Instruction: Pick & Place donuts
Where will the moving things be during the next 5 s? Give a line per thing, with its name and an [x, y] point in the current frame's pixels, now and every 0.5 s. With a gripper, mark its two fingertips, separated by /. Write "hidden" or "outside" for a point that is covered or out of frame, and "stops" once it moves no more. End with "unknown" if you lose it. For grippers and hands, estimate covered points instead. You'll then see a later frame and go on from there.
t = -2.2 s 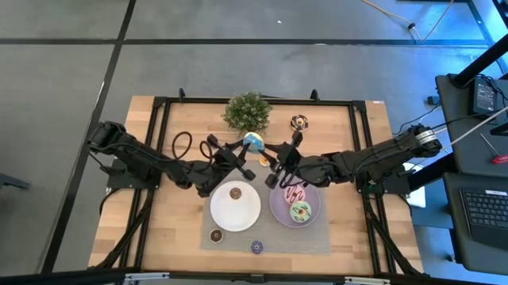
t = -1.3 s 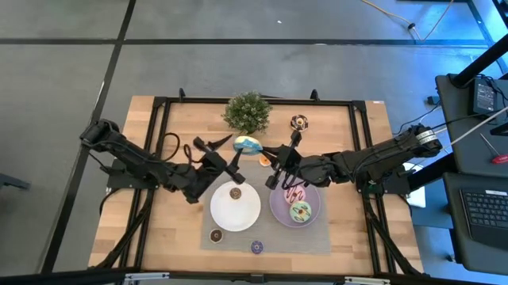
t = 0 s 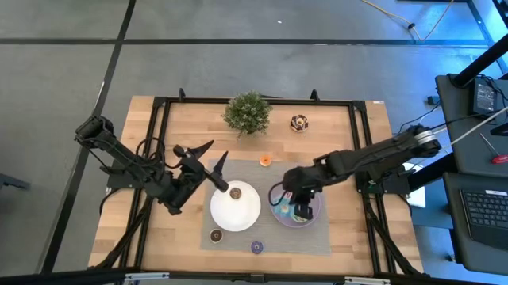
robot's left gripper: [214, 141]/[227, 150] [215, 142]/[228, 152] [216, 143]/[228, 152] [216, 143]/[228, 152] [216, 143]/[228, 152] [227, 187]/[232, 203] [225, 215]/[230, 225] [208, 225]/[216, 233] [207, 228]/[214, 237] [213, 229]/[219, 236] [216, 232]/[220, 237]
robot's right gripper: [291, 203]/[291, 202] [290, 203]/[290, 203] [289, 202]/[289, 201] [288, 201]/[289, 196] [288, 198]/[289, 193] [289, 177]/[290, 172] [287, 170]/[289, 165] stops

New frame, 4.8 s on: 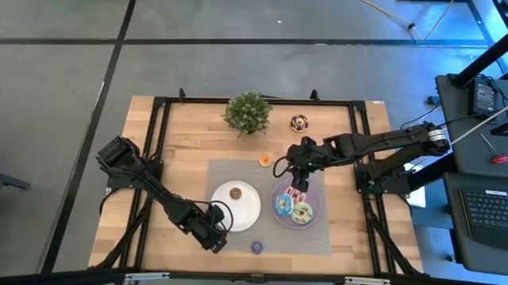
robot's left gripper: [215, 232]/[219, 237] [217, 230]/[221, 234] [217, 232]/[219, 234] [215, 238]/[215, 238] [221, 209]/[222, 209] [223, 199]/[223, 200] [222, 201]/[222, 202] [221, 201]/[222, 203] [220, 200]/[224, 204] [224, 193]/[227, 198] [239, 172]/[239, 178]
robot's right gripper: [288, 171]/[289, 165] [288, 171]/[289, 165] [288, 171]/[289, 165] [288, 171]/[289, 165] [288, 169]/[289, 164] [288, 169]/[289, 163] [288, 169]/[289, 163] [288, 169]/[289, 163] [288, 169]/[289, 164] [295, 153]/[298, 148] [304, 130]/[307, 127]

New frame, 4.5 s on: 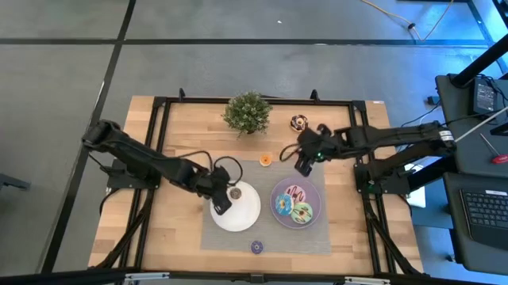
large chocolate sprinkled donut: [299, 123] [299, 123] [299, 123] [300, 124] [301, 127] [302, 130] [301, 146] [299, 183] [301, 193] [303, 194] [305, 195]
robot's left gripper: [224, 193]/[227, 198] [239, 172]/[239, 178] [228, 153]/[229, 158] stops
robot's right gripper: [295, 153]/[298, 148] [304, 130]/[307, 127] [301, 117]/[308, 113] [303, 123]/[311, 119] [302, 124]/[308, 121] [306, 123]/[307, 123] [304, 143]/[305, 142] [303, 179]/[304, 178] [304, 191]/[305, 189] [305, 193]/[307, 190] [305, 196]/[310, 187]

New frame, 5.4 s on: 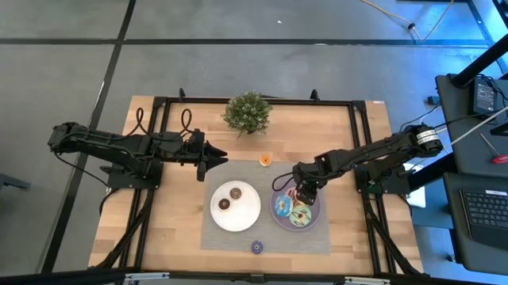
small orange donut: [265, 160] [265, 160] [265, 160] [265, 160] [265, 160] [265, 160] [265, 160] [264, 159] hidden hidden [248, 204]
robot's left gripper: [227, 154]/[228, 159] [228, 155]/[229, 159] [245, 162]/[246, 167] [260, 166]/[261, 172] [265, 164]/[265, 170] [264, 161]/[264, 166] [266, 162]/[266, 168] [265, 164]/[265, 165] [257, 178]/[257, 179] [249, 205]/[249, 206] [248, 205]/[248, 207]
robot's right gripper: [305, 193]/[309, 184] [303, 193]/[308, 183] [305, 172]/[310, 162] [314, 169]/[321, 160] [314, 171]/[321, 162] [313, 166]/[321, 158] [312, 166]/[320, 159] stops

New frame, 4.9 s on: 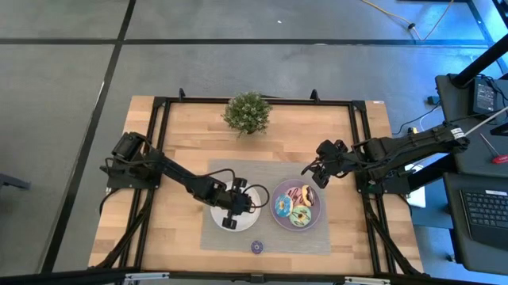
robot's left gripper: [248, 206]/[248, 207] [249, 204]/[248, 206] [249, 201]/[248, 209] [254, 200]/[253, 209] [251, 240]/[247, 249] [258, 255]/[254, 263] [257, 248]/[253, 257] [258, 247]/[254, 255] [258, 250]/[255, 258] [258, 250]/[256, 256] [257, 251]/[257, 253]

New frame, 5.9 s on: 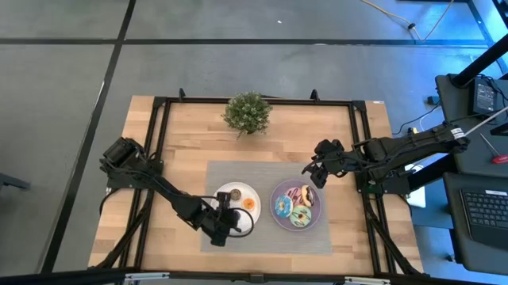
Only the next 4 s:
robot's left gripper: [235, 219]/[235, 220] [238, 219]/[238, 220] [239, 217]/[239, 218] [238, 218]/[238, 220] [238, 217]/[238, 222] [238, 216]/[237, 225] [238, 213]/[237, 223] [239, 188]/[242, 197] [230, 169]/[230, 178]

